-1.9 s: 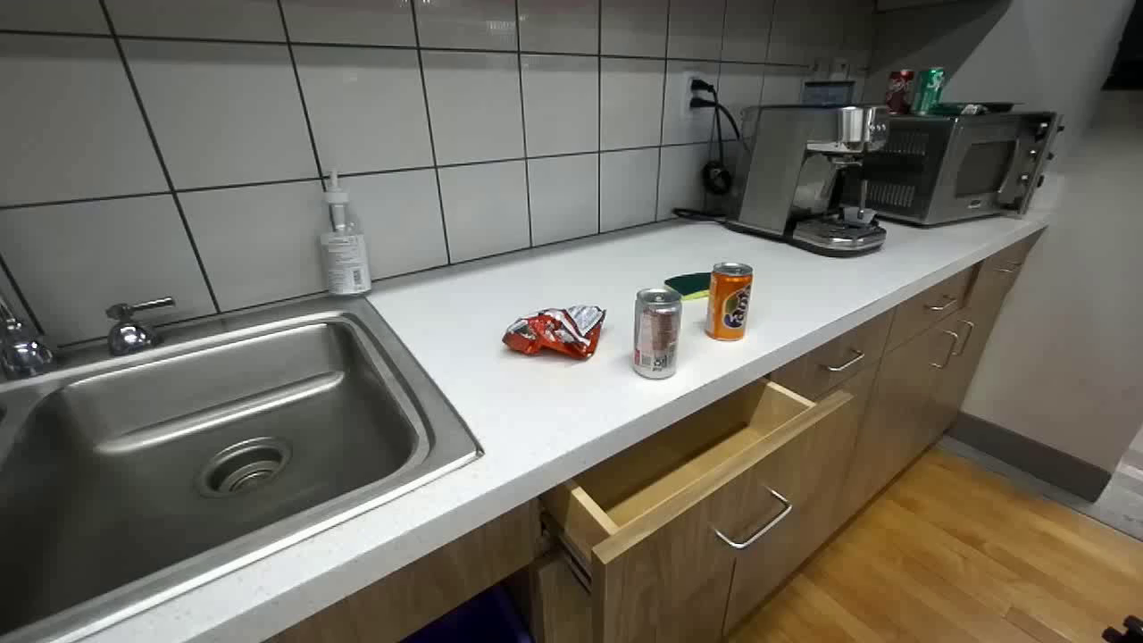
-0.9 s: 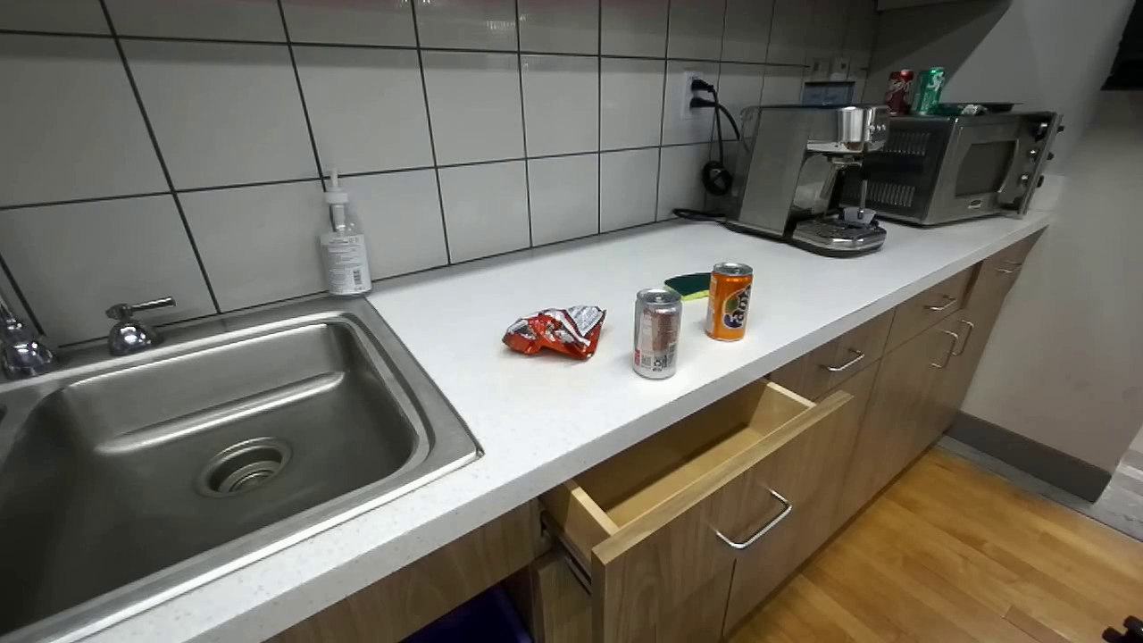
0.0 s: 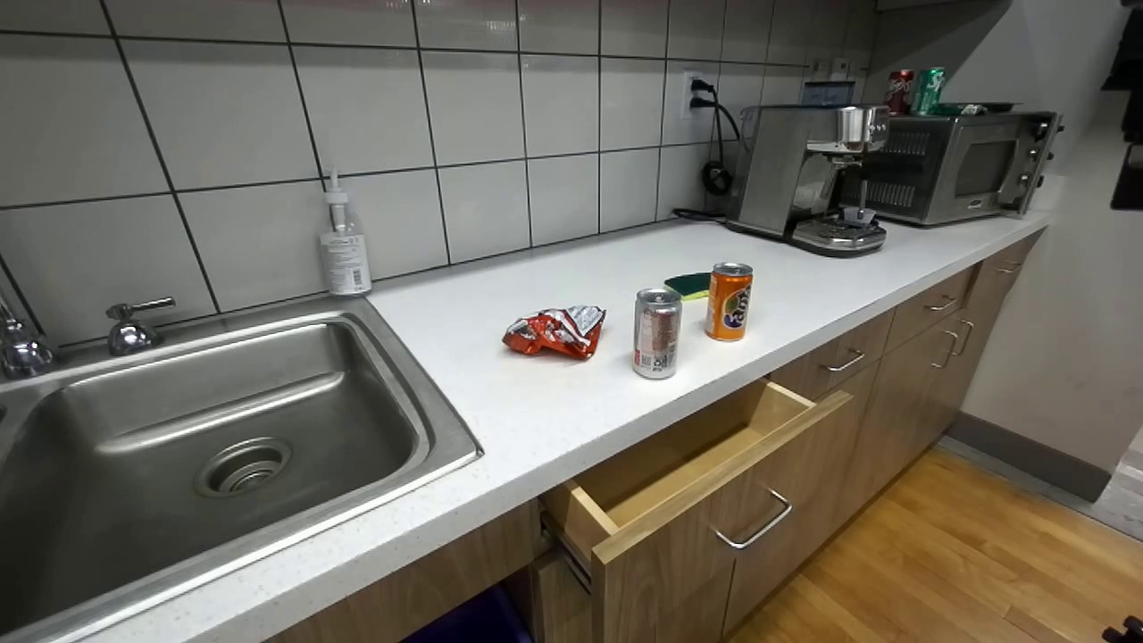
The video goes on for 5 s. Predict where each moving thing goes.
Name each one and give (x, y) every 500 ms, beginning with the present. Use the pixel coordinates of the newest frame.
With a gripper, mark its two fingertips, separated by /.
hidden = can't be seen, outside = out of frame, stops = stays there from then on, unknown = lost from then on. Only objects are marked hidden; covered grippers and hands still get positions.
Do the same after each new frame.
gripper: outside/(1139, 209) (1076, 227)/(1048, 255) (1009, 258)/(977, 289) (936, 283)/(900, 320) (877, 311)/(836, 348) (841, 340)/(797, 377) (811, 366)/(764, 403) (782, 383)/(736, 418) (757, 397)/(714, 434) (739, 406)/(697, 444) (734, 418)/(692, 455)

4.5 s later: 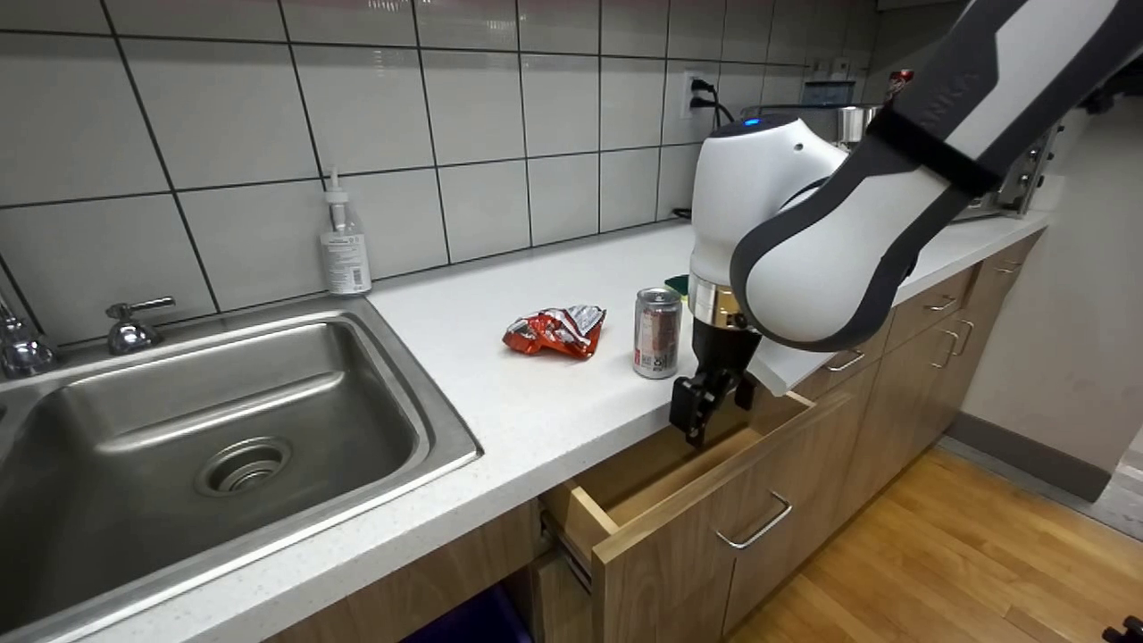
wooden drawer with metal handle: (693, 486) (693, 486) (693, 486) (693, 486) (698, 488) (706, 494) (718, 501) (730, 508) (741, 513) (751, 518) (760, 522)
gripper: (739, 406)/(697, 444) (734, 417)/(692, 454) (736, 425)/(693, 461) (741, 440)/(697, 477) (741, 448)/(696, 485) (753, 456)/(705, 491) (765, 466)/(712, 498) (790, 488)/(734, 521) (809, 501)/(752, 537) (827, 513)/(770, 551) (848, 527)/(792, 569)

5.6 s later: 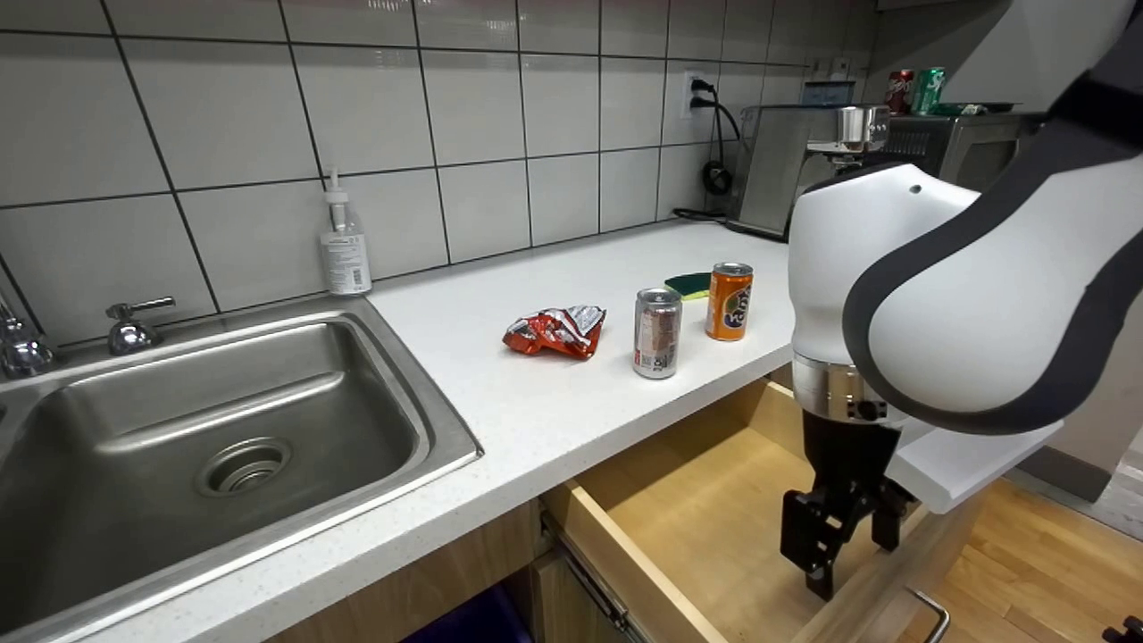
gripper: (878, 544)/(822, 591) (905, 558)/(849, 609) (914, 548)/(858, 596) (933, 526)/(877, 572) (922, 468)/(867, 509) (898, 385)/(847, 424) (868, 319)/(823, 357) (818, 283)/(775, 318) (769, 271)/(731, 306) (740, 270)/(709, 302) (734, 266)/(704, 296)

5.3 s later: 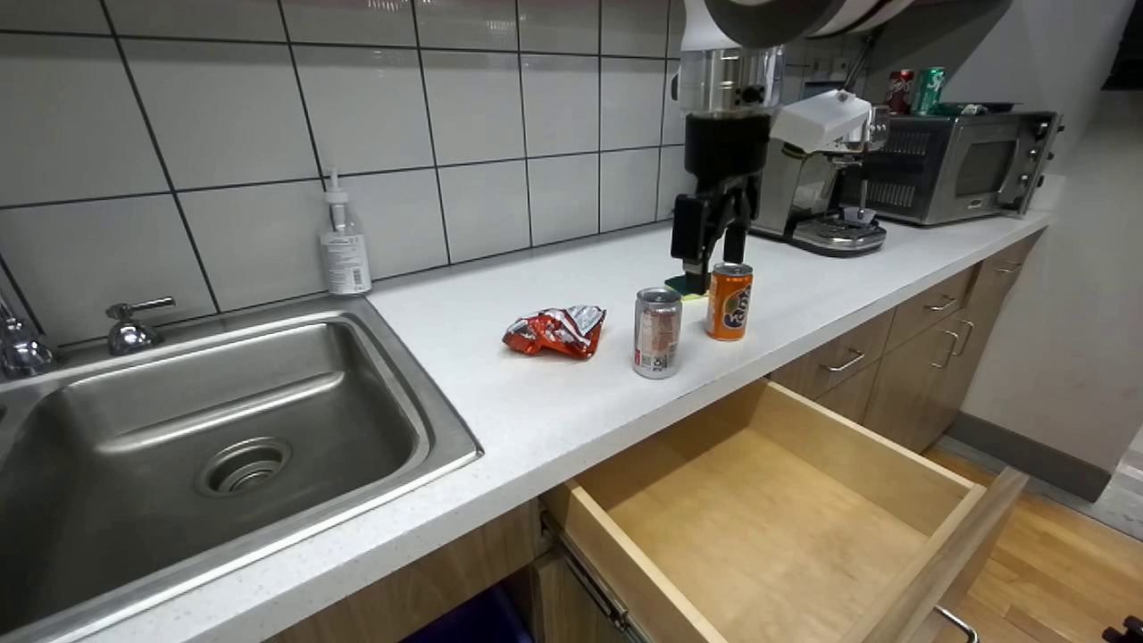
gripper: (730, 261)/(699, 291) (730, 262)/(699, 292) (718, 271)/(683, 301) (707, 283)/(669, 312) (688, 287)/(650, 315) (670, 288)/(632, 315) (662, 297)/(624, 324) (661, 305)/(623, 332) (652, 320)/(633, 333) (645, 329)/(643, 331) (658, 322)/(633, 340)

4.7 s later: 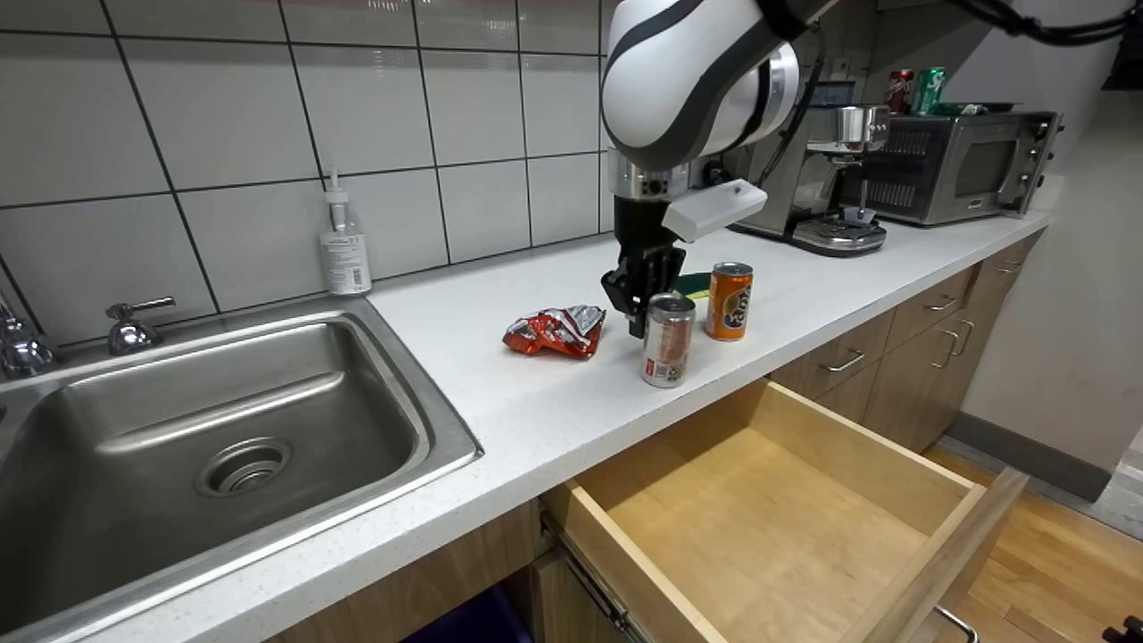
silver soda can: (668, 341) (665, 343) (664, 344) (663, 346) (663, 347) (665, 347) (669, 353) (678, 370) (687, 387) (697, 405) (711, 423)
gripper: (649, 327)/(640, 334) (663, 320)/(631, 342) (670, 327)/(632, 356) (678, 332)/(640, 362) (680, 339)/(650, 363) (679, 341)/(652, 362) (680, 337)/(653, 359) (687, 344)/(661, 367) (698, 371)/(671, 397) (711, 395)/(684, 423) (726, 413)/(700, 444)

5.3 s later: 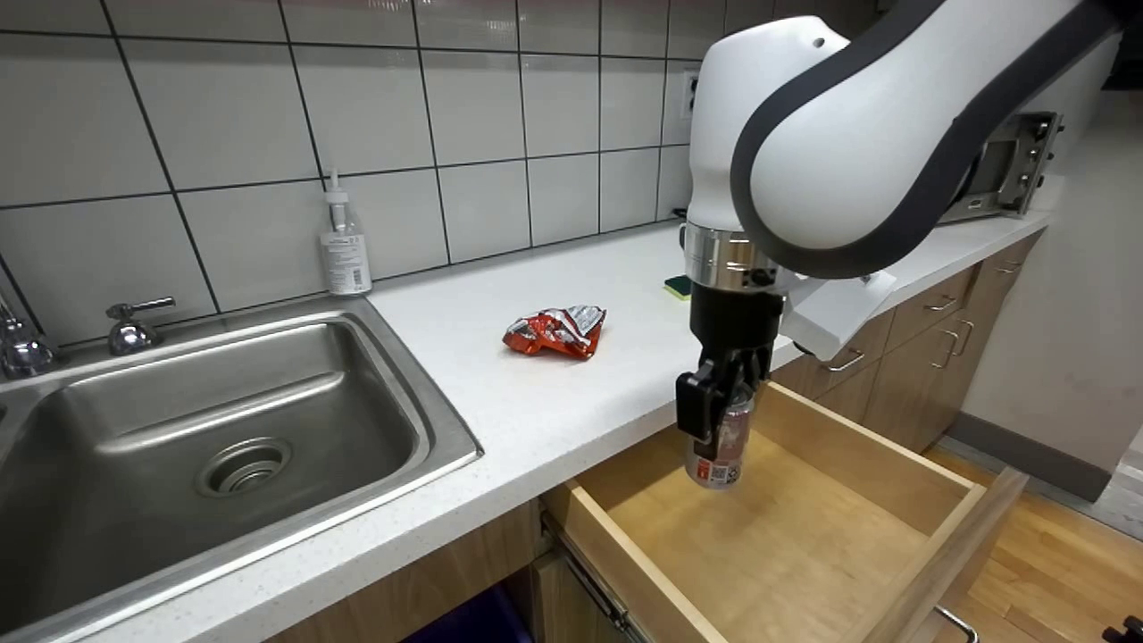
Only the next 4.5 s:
silver soda can: (720, 436) (723, 451) (718, 466) (709, 477) (700, 487) (691, 494) (683, 497) (678, 493) stops
gripper: (732, 423)/(706, 454) (737, 436)/(711, 468) (733, 452)/(707, 485) (727, 464)/(701, 496) (714, 469)/(688, 500) (703, 479)/(678, 509) (695, 481)/(669, 510) (694, 467)/(657, 509) (682, 457)/(644, 501) (679, 437)/(639, 481)

